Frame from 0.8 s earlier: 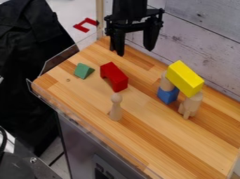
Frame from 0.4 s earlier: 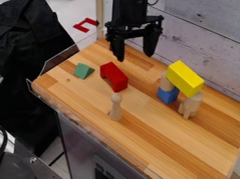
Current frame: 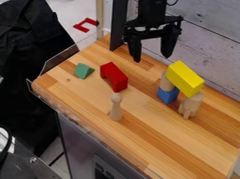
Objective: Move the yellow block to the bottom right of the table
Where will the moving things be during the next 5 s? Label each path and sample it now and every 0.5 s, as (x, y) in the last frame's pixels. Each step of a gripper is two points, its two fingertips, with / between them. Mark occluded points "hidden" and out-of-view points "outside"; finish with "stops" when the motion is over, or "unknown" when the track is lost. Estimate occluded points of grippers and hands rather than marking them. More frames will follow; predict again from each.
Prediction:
yellow rectangular block: (185, 78) (185, 78) (185, 78) (185, 79) (186, 79) (188, 80) (186, 78) (172, 74) (158, 75) (158, 91) (153, 114)
black robot gripper: (137, 62)/(167, 58) (158, 62)/(189, 59) (170, 65)/(200, 62) (168, 71)/(197, 69) (170, 76)/(197, 73) (173, 80)/(196, 77) (173, 78)/(193, 75) (158, 76)/(178, 71) (143, 79)/(163, 72) (143, 94)/(163, 86) (138, 116)/(159, 108)

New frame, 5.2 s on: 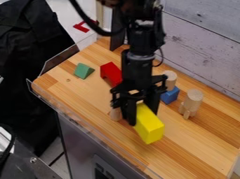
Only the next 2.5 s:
yellow rectangular block: (147, 123) (156, 126) (165, 129) (163, 135) (156, 140) (156, 140)
black robot gripper: (132, 126)/(153, 117) (141, 128)/(162, 120) (150, 131)/(172, 123) (149, 133)/(172, 125) (145, 123)/(177, 114) (152, 89)/(185, 79)

